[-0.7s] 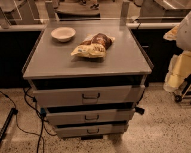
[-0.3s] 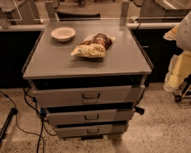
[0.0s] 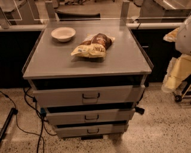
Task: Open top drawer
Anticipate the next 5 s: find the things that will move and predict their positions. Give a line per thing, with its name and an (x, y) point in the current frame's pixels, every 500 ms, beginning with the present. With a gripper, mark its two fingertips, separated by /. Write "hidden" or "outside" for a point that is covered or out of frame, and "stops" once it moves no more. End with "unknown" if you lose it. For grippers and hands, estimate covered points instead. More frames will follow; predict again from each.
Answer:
robot gripper with yellow fingers: (164, 39)/(166, 91) (157, 50)/(157, 99) (150, 62)/(149, 108) (144, 71)/(144, 115) (142, 74)/(142, 117) (138, 77)/(137, 120) (138, 78)/(135, 121) (135, 80)/(132, 123) (132, 81)/(128, 123) (129, 83)/(125, 122) (127, 82)/(123, 119)

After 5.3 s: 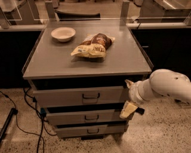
grey drawer with black handle: (89, 95) (89, 95) (89, 95) (89, 95) (89, 95) (89, 95) (89, 95) (89, 96) (89, 98) (89, 100) (89, 102)
robot gripper with yellow fingers: (125, 81)/(122, 117) (123, 80)/(120, 115) (121, 80)/(119, 114) (121, 81)/(119, 114) (121, 81)/(120, 115) (121, 82)/(121, 116) (122, 83)/(125, 117) (124, 85)/(128, 118) (125, 87)/(131, 119) (126, 89)/(136, 119) (127, 92)/(141, 119)

